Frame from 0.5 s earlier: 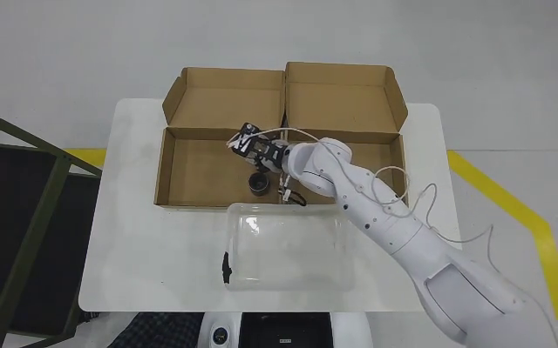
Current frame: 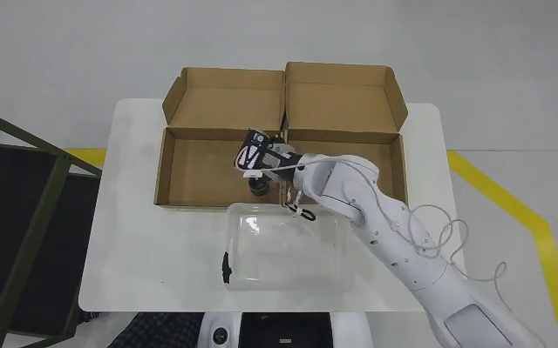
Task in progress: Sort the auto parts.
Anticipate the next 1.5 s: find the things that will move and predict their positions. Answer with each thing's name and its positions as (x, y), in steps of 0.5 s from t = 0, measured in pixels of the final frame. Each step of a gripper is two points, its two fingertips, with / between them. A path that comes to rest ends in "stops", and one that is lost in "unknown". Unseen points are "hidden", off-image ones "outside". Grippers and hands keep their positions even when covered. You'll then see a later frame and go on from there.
robot's right gripper: (236, 171)/(255, 132) (284, 193)/(324, 133) (351, 200)/(400, 151) (398, 206)/(452, 173)

